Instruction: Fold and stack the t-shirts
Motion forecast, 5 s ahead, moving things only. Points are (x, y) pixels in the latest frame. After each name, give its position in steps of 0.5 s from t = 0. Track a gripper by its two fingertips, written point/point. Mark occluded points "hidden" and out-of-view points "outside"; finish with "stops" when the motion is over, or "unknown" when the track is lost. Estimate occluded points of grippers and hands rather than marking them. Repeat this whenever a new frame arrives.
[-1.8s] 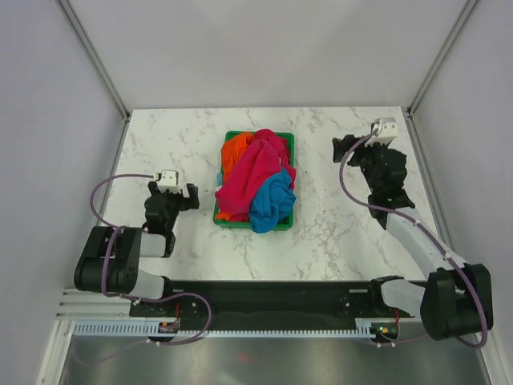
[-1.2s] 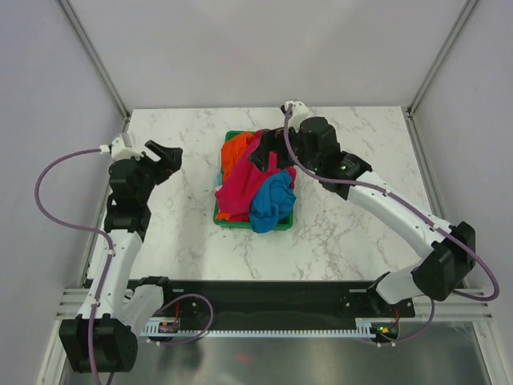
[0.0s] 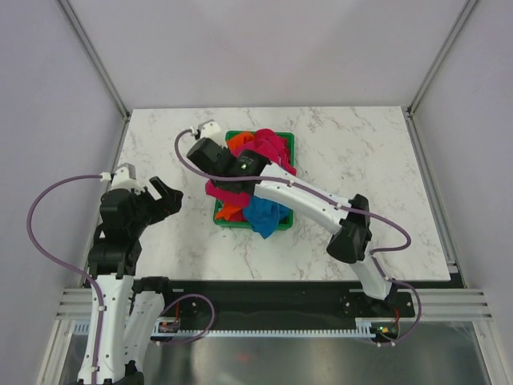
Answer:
crimson t-shirt: (247, 172) (307, 186) (366, 200) (375, 207) (367, 209) (363, 210) (361, 212) (358, 213) (357, 214) (350, 219) (350, 220)
orange t-shirt: (235, 172) (227, 172) (219, 173) (218, 171) (224, 160) (240, 153) (253, 167) (247, 165) (223, 163) (160, 162) (144, 157)
blue t-shirt: (268, 207) (271, 204) (275, 201) (276, 200) (276, 200) (276, 200) (276, 200) (270, 199) (249, 196) (194, 184) (177, 182)
green plastic bin: (256, 180) (256, 180) (256, 180) (256, 180) (256, 180) (256, 180) (256, 180) (250, 179) (227, 176) (167, 171) (152, 168)
light teal t-shirt: hidden hidden (242, 189) (242, 189) (242, 189) (242, 189) (242, 189) (236, 188) (214, 186) (159, 185) (142, 180)
dark pink t-shirt: (273, 146) (273, 146) (273, 146) (273, 146) (273, 146) (273, 146) (273, 146) (268, 145) (245, 143) (178, 136) (166, 134)
robot's left gripper: (157, 202)/(180, 192) (167, 199)/(188, 189) (186, 194)/(210, 186) (184, 200)/(203, 189) (196, 175)/(196, 175) (247, 135)/(251, 134) (213, 157)/(234, 154) (220, 180)/(230, 178) (197, 174)/(198, 174) (117, 169)/(141, 164) (184, 147)/(213, 148)
robot's right gripper: (221, 171)/(221, 171) (416, 101)/(416, 101) (423, 134)/(423, 134) (386, 144)/(386, 144) (376, 147)/(376, 147) (365, 149)/(365, 149) (364, 151)/(364, 151) (354, 157)/(354, 157) (353, 159)/(353, 159) (330, 173)/(330, 173) (319, 177)/(319, 177)

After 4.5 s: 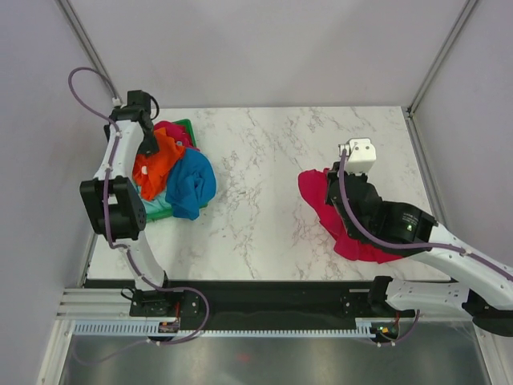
crimson t-shirt: (350, 219) (350, 220) (350, 221) (349, 221) (314, 184) (271, 155) (294, 210) (305, 215) (310, 216) (306, 211) (302, 209)
orange t-shirt: (155, 162) (143, 157) (131, 152) (121, 148) stops
blue t-shirt: (190, 183) (177, 182) (163, 182) (151, 182) (148, 183) stops
green plastic bin: (163, 171) (152, 167) (140, 164) (130, 161) stops
light teal t-shirt: (155, 184) (141, 180) (126, 175) (114, 172) stops
dark pink t-shirt: (174, 136) (166, 134) (158, 132) (151, 131) stops
robot's left gripper: (118, 162)/(145, 157) (198, 160)/(226, 163) (202, 188)/(226, 189) (180, 179)/(204, 174) (218, 176)/(240, 175) (197, 175)/(222, 174) (193, 207)/(217, 205) (208, 232)/(228, 229) (220, 245)/(237, 241) (233, 235)/(233, 235) (211, 213)/(211, 213)
robot's right gripper: (329, 174)/(329, 174) (319, 177)/(319, 177) (327, 181)/(327, 181) (331, 181)/(331, 181) (302, 132)/(302, 132) (326, 72)/(326, 72) (362, 173)/(392, 186) (328, 189)/(356, 196) (327, 187)/(355, 193) (335, 185)/(362, 193) (349, 181)/(369, 188)

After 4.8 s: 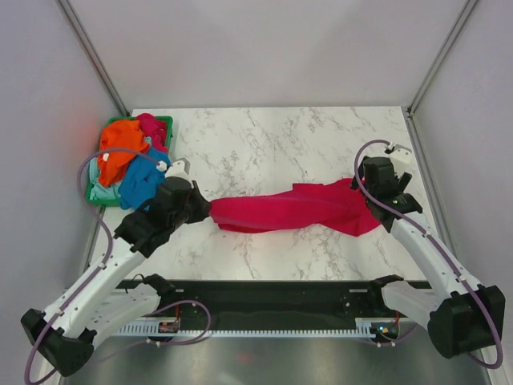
crimson t-shirt: (303, 208) (300, 212) (300, 213) (300, 213) (300, 213) (300, 213) (296, 194) (289, 183) (301, 222) (295, 238) (293, 242)
robot's left gripper: (211, 205)/(211, 205) (211, 221)/(211, 221) (212, 221)/(212, 221) (212, 220)/(212, 220) (212, 220)/(212, 220) (211, 220)/(211, 220) (210, 208)/(210, 208) (164, 146)/(164, 146) (177, 100)/(177, 100) (200, 189)/(223, 191) (233, 260)/(248, 265)
robot's right gripper: (360, 180)/(384, 190) (334, 187)/(348, 189) (337, 192)/(347, 193) (341, 189)/(348, 190) (336, 187)/(349, 188) (344, 193)/(344, 193) (361, 157)/(361, 157) (438, 121)/(438, 121) (444, 138)/(444, 138) (387, 164)/(387, 164) (377, 170)/(377, 170)

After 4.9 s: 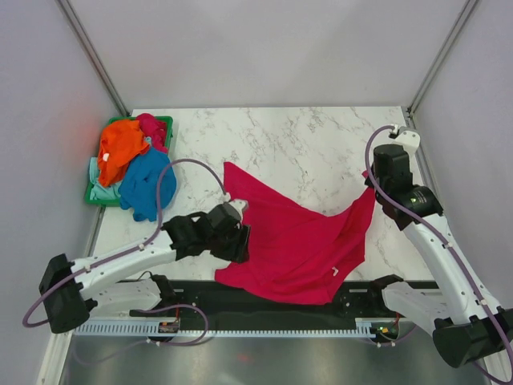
crimson t-shirt: (293, 242) (293, 243) (293, 244) (293, 244) (301, 228) (314, 216) (306, 199) (270, 198) (262, 218) (264, 224) (277, 209)
robot's left gripper: (233, 252)/(248, 257) (248, 268)/(263, 274) (256, 280)/(269, 286) (259, 279)/(260, 279) (262, 238)/(262, 238) (169, 161)/(169, 161) (164, 111)/(164, 111) (166, 86)/(187, 89) (181, 130)/(206, 129) (186, 183)/(209, 181) (202, 170)/(223, 168)
robot's right gripper: (378, 171)/(378, 171) (371, 179)/(371, 179) (371, 181)/(371, 181) (372, 181)/(372, 181) (377, 166)/(377, 166) (489, 154)/(489, 154) outside (333, 92)/(359, 90) (334, 111)/(362, 112) (313, 178)/(337, 181) (324, 154)/(346, 159)

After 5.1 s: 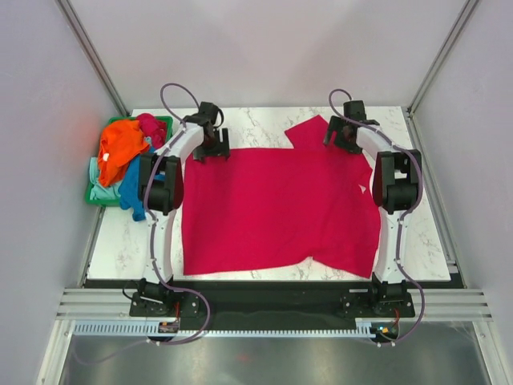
crimson t-shirt: (282, 203) (285, 190) (285, 188) (285, 188) (285, 188) (285, 188) (285, 188) (285, 185) stops
robot's left gripper: (206, 162)/(226, 159) (205, 131)/(226, 128) (198, 143)/(220, 139) (202, 147)/(222, 143) (194, 138)/(213, 132) (184, 156)/(201, 150) (190, 150)/(199, 146) (198, 141)/(198, 141) (185, 132)/(203, 122) (201, 178)/(223, 174) (198, 214)/(220, 213)
robot's right gripper: (328, 145)/(349, 152) (327, 127)/(347, 134) (332, 126)/(353, 134) (348, 178)/(373, 187) (352, 186)/(376, 197) (350, 189)/(374, 201) (350, 192)/(374, 204) (348, 196)/(372, 207) (352, 203)/(376, 215) (336, 229)/(359, 243) (357, 230)/(377, 249)

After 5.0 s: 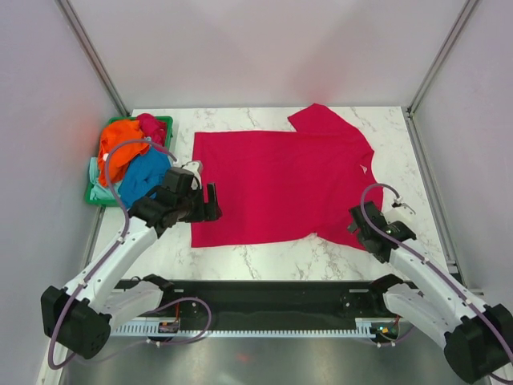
robot's left gripper: (198, 214)/(220, 213) (198, 213)/(220, 212) (190, 220)/(213, 217) (189, 259)/(209, 251) (187, 252)/(204, 243) (192, 245)/(200, 241) (198, 232)/(198, 232) (194, 233)/(197, 231) (193, 241)/(200, 237) (194, 244)/(201, 241) (196, 245)/(202, 242)
robot's right gripper: (357, 230)/(377, 249) (358, 239)/(367, 247) (361, 237)/(361, 237) (359, 225)/(359, 225) (354, 225)/(354, 225) (353, 225)/(353, 225) (354, 226)/(354, 226) (359, 224)/(359, 224) (345, 197)/(368, 213) (346, 214)/(367, 230) (333, 247)/(353, 256)

